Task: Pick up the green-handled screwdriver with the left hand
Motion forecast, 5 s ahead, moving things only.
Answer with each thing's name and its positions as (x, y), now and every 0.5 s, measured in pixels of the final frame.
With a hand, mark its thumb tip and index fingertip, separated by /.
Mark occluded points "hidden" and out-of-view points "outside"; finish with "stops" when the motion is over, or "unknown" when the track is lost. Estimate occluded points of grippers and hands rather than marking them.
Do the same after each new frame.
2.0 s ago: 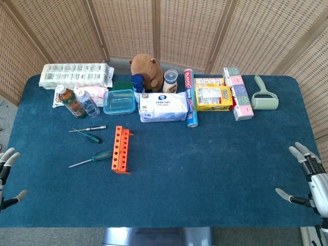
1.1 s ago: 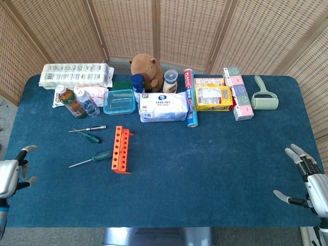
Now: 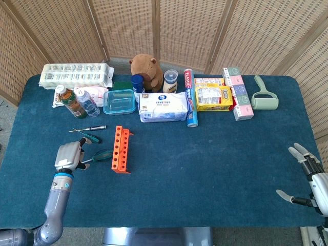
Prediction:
large green-handled screwdriver: (97, 157) (97, 157) (97, 157) (97, 157) (97, 158) (97, 159) (94, 157) (90, 154) (85, 152) (81, 149) (87, 151)
left robot hand: (89, 165)/(91, 143) (101, 166)/(101, 145) (106, 166)/(107, 145) (107, 164)/(107, 146) (108, 162)/(109, 149) (108, 161)/(110, 151) (102, 161)/(105, 151) (96, 159)/(100, 148) (90, 157)/(93, 146) (80, 155)/(84, 143) (84, 156)/(88, 143)

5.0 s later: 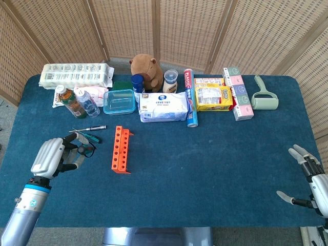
large green-handled screwdriver: (87, 151) (97, 165) (95, 173) (96, 167) (100, 165) (101, 165) (102, 164) (103, 163) (104, 162) (105, 162) (109, 162)
left robot hand: (84, 156)/(88, 143) (93, 171)/(99, 158) (89, 180)/(97, 167) (92, 174)/(98, 161) (96, 171)/(102, 158) (97, 171)/(103, 158) (98, 170)/(104, 158) (99, 169)/(105, 157) (100, 168)/(106, 156) (101, 167)/(107, 155) (101, 164)/(108, 151)

